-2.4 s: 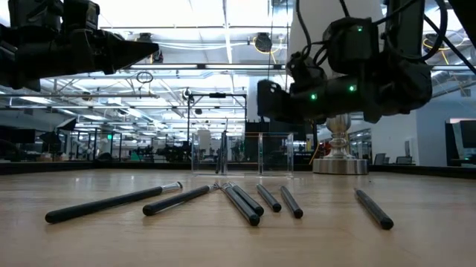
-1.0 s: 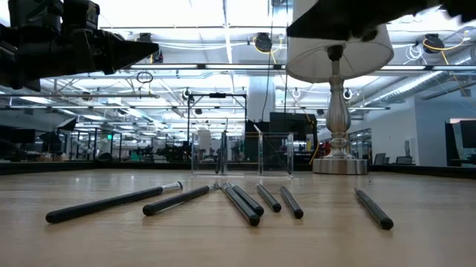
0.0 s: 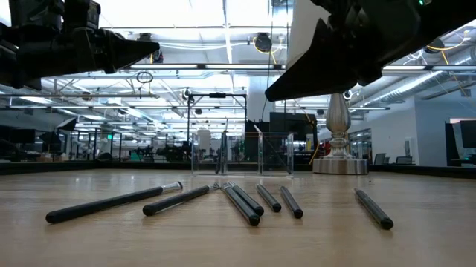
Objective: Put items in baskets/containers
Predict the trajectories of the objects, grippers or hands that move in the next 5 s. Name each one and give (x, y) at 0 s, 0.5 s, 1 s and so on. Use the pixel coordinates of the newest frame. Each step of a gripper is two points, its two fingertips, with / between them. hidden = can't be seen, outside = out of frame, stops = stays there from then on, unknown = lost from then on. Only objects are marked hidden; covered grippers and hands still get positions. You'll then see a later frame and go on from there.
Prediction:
slim black makeup brush: (373, 208) (373, 208) (374, 208) (375, 208) (394, 210) (410, 206) (413, 202) (420, 197) (428, 195) stops
robot's right gripper: (263, 79)/(263, 79) (236, 12)/(236, 12) (307, 73)/(307, 73) (350, 188)/(350, 188) (438, 218)/(438, 218) outside outside outside (381, 82)/(381, 82) (420, 101)/(427, 99) (404, 134)/(424, 127)

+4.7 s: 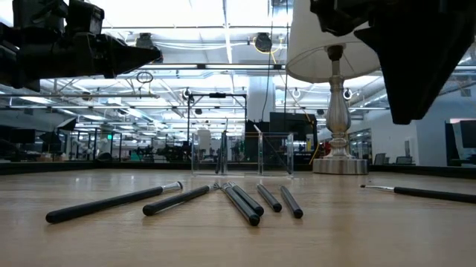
slim black makeup brush: (431, 194) (431, 194) (429, 194) (426, 194) (399, 158) (324, 74) (232, 24) (231, 29) (210, 37) (185, 41) (184, 42)
robot's left gripper: (160, 54)/(160, 54) (160, 54)/(160, 54) (160, 54)/(160, 54) (160, 54)/(160, 54) (160, 52)/(160, 52) (157, 35)/(157, 35) (171, 21)/(168, 19) (170, 6)/outside (178, 11)/outside (182, 12)/outside (183, 11)/outside
robot's right gripper: (400, 103)/(415, 99) (427, 165)/(444, 152) (462, 215)/(470, 203) (466, 221)/(467, 219) (403, 173)/(403, 173) (300, 36)/(300, 37) (218, 4)/(218, 4) (225, 5)/(225, 5) (204, 15)/(204, 15) (179, 22)/(179, 22) (180, 26)/(180, 26)

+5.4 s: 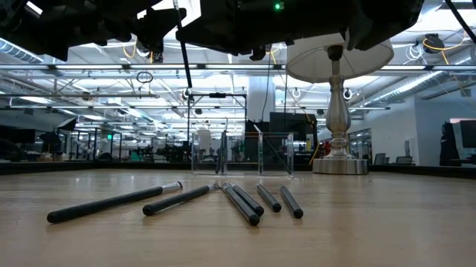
slim black makeup brush: (183, 43) (182, 44) (182, 48) (183, 50) (183, 50) (183, 51) (179, 59) (176, 70) (184, 71) (195, 74) (203, 97)
robot's left gripper: (184, 12)/outside (179, 8)/outside (181, 10)/(169, 0) (176, 9)/(175, 8) (178, 12)/(178, 11) (180, 15)/(180, 15) (174, 34)/(173, 34) (174, 41)/(173, 41) (184, 43)/(184, 43) (206, 39)/(206, 39) (212, 65)/(212, 65)
robot's right gripper: (180, 26)/(180, 26) (180, 26)/(180, 26) (181, 35)/(181, 35) (180, 35)/(180, 35) (181, 37)/(181, 37) (180, 50)/(185, 52) (212, 11)/(222, 14) (251, 9)/(251, 10) (282, 41)/(282, 41) (281, 30)/(281, 30) (278, 29)/(278, 29)

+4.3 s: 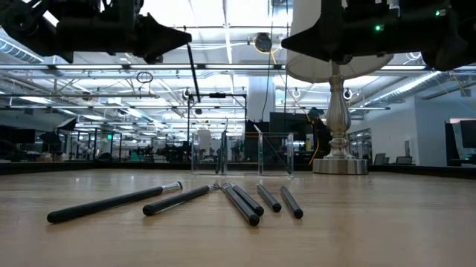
slim black makeup brush: (193, 65) (200, 88) (207, 110) (210, 124) (211, 132) (209, 136) (205, 142) (216, 145) stops
robot's left gripper: (191, 38)/(191, 38) (214, 62)/(214, 61) (210, 81)/(210, 80) (216, 95)/(217, 95) (213, 107)/(214, 107) (211, 110)/(211, 110) (208, 115)/(210, 114) (208, 110)/(212, 109) (210, 77)/(212, 77) (204, 61)/(204, 62) (196, 68)/(196, 68)
robot's right gripper: (281, 31)/(281, 31) (278, 28)/(278, 28) (277, 30)/(277, 30) (277, 36)/(277, 36) (277, 38)/(277, 38) (276, 39)/(276, 39) (276, 41)/(276, 41) (276, 43)/(276, 43) (276, 47)/(276, 47) (275, 81)/(275, 81) (274, 85)/(274, 85)

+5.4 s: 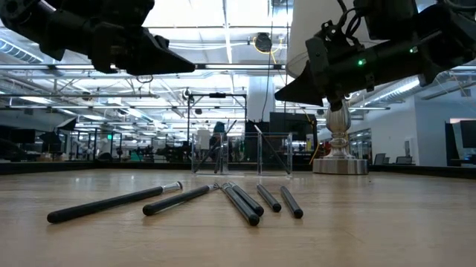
pointed black makeup brush: (292, 202) (292, 202) (292, 202) (292, 202) (292, 202) (273, 199) (272, 199) (273, 199) (273, 199) (273, 199) (315, 197)
black makeup brush: (269, 198) (269, 198) (269, 198) (269, 198) (269, 198) (263, 198) (264, 198) (264, 198) (264, 198) (264, 198) (258, 197)
robot's left gripper: (192, 67)/(191, 67) (183, 58)/(181, 57) (183, 55)/(180, 54) (175, 53)/(173, 52) stops
robot's right gripper: (274, 86)/(274, 86) (271, 66)/(271, 66) (258, 116)/(258, 116) (270, 91)/(270, 91) (278, 157)/(278, 157) (276, 168)/(276, 168) (244, 123)/(244, 123) (246, 126)/(246, 126) (252, 135)/(252, 135) (265, 151)/(265, 151) (264, 152)/(264, 152)

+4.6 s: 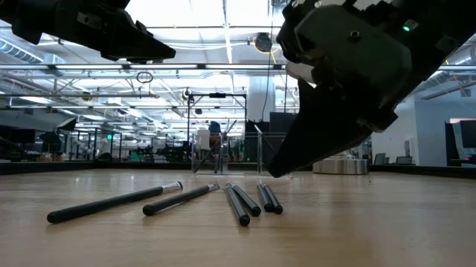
pointed black makeup brush: (273, 199) (326, 197) (379, 195) (436, 191) (473, 186) hidden hidden (474, 188) (469, 188) (463, 188) (457, 188)
black makeup brush: (264, 198) (257, 197) (249, 196) (245, 196) stops
robot's right gripper: (266, 154)/(266, 154) (263, 151)/(263, 151) (252, 178)/(252, 178) (311, 97)/(311, 97) outside outside outside outside (411, 174)/(411, 174) (387, 177)/(387, 177) (372, 158)/(372, 158)

